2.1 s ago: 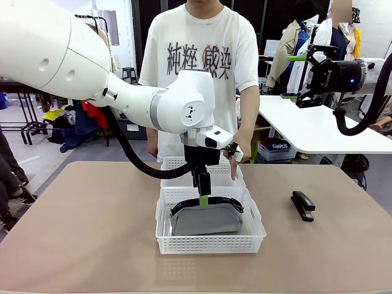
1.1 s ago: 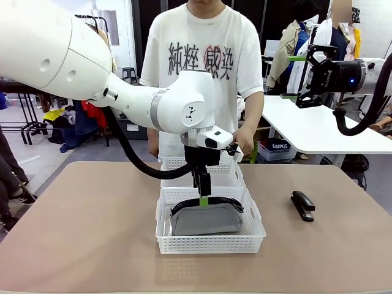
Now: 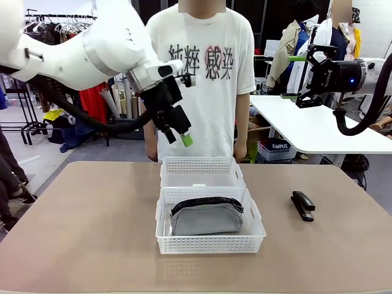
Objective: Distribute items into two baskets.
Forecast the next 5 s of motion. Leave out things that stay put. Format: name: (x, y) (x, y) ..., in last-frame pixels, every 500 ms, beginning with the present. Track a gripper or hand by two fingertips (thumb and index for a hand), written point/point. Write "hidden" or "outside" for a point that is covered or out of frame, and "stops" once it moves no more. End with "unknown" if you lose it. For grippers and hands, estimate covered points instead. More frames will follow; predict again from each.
robot's left gripper: (188, 145)/(174, 142) (182, 135)/(166, 137) (184, 136)/(168, 139) (172, 116)/(157, 125) (146, 80)/(134, 100) (127, 53)/(121, 81) (119, 54)/(116, 85) (111, 55)/(113, 89) (115, 60)/(116, 93) stops

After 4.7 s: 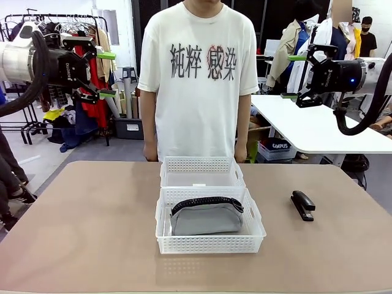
hand on the left: (156, 158)/(155, 162) (154, 158)/(154, 162) (152, 158)/(151, 162) (146, 158)/(146, 162) (145, 158)/(144, 163) (146, 159)/(145, 164) (150, 159)/(149, 163) (152, 159)/(151, 163) stops
hand on the right: (236, 157)/(239, 163) (233, 156)/(236, 161) (247, 145)/(247, 154) (266, 150)/(289, 162) (264, 155)/(289, 169) (265, 157)/(290, 172) stops
robot's right gripper: (282, 95)/(288, 60) (282, 95)/(288, 60) (282, 95)/(288, 60) (282, 95)/(288, 60) (282, 95)/(288, 60) (282, 95)/(288, 60) (282, 95)/(287, 60) (288, 102)/(284, 70) (302, 112)/(288, 94) (318, 119)/(299, 114) (323, 124)/(303, 122)

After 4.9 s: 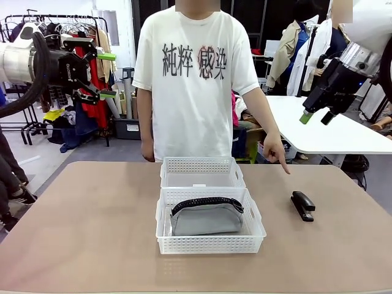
robot's right gripper: (323, 124)/(303, 122) (325, 131)/(304, 131) (334, 157)/(309, 160) (328, 170)/(302, 173) (324, 173)/(298, 175) (324, 176)/(298, 177) (321, 189)/(295, 190) (322, 199)/(296, 199) (321, 204)/(299, 204) (314, 207)/(305, 206) (313, 204)/(304, 204)

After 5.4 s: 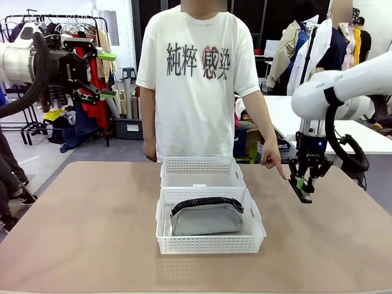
black stapler: (302, 188) (296, 158) (289, 128) (287, 106) (288, 94) (287, 95) (287, 96) (287, 96) (287, 96) (287, 96) (280, 101)
hand on the left: (155, 158)/(155, 162) (155, 158)/(155, 162) (154, 158)/(154, 162) (154, 158)/(154, 162) (154, 158)/(154, 162) (153, 158)/(153, 162) (151, 158)/(151, 163) (148, 159)/(147, 163) (146, 159)/(146, 163) (149, 159)/(149, 164) (153, 159)/(152, 163)
hand on the right: (263, 164)/(286, 180) (251, 161)/(266, 173) (239, 158)/(246, 165) (233, 157)/(237, 162) (232, 156)/(235, 162) (229, 152)/(232, 158) (222, 146)/(227, 158) (215, 143)/(221, 159) (212, 143)/(218, 161) stops
robot's right gripper: (309, 187)/(300, 186) (302, 155)/(293, 154) (298, 125)/(288, 124) (297, 100)/(287, 98) stops

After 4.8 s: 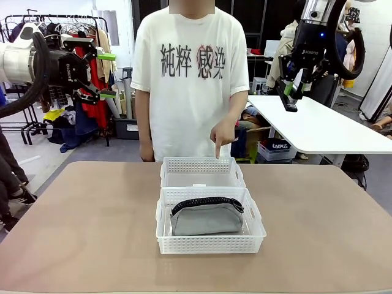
black stapler: (287, 96) (268, 109) (249, 123) (238, 128) (236, 129) (227, 133) (217, 144) (211, 160) (209, 170) (210, 176) (207, 178)
robot's right gripper: (298, 96)/(288, 94) (283, 107)/(275, 107) (260, 122)/(255, 125) (245, 124)/(241, 128) (246, 127)/(242, 130) (234, 130)/(232, 134) (219, 139)/(219, 143) (214, 155)/(215, 160) (216, 167)/(217, 171) (216, 173)/(217, 177) (210, 178)/(211, 182)

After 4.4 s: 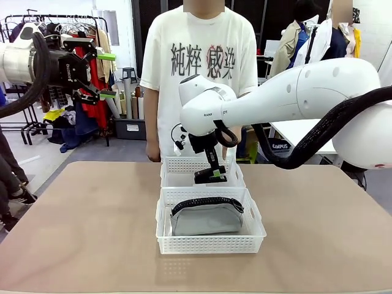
black stapler: (210, 175) (208, 178) (205, 180) stops
hand on the right: (221, 143)/(224, 160) (221, 143)/(224, 160) (221, 143)/(223, 159) (220, 143)/(223, 159) (219, 142)/(221, 158) (218, 142)/(220, 158) (218, 142)/(220, 157) (219, 142)/(221, 157) (221, 143)/(222, 157) (224, 146)/(224, 156) (228, 150)/(228, 157)
robot's right gripper: (216, 171)/(217, 176) (211, 177)/(212, 182) (209, 178)/(210, 183) (209, 180)/(210, 184) (210, 179)/(210, 185) (209, 173)/(211, 184) (208, 169)/(210, 181) (207, 168)/(208, 180) (207, 169)/(208, 181) (202, 158)/(200, 170) (203, 127)/(193, 135)

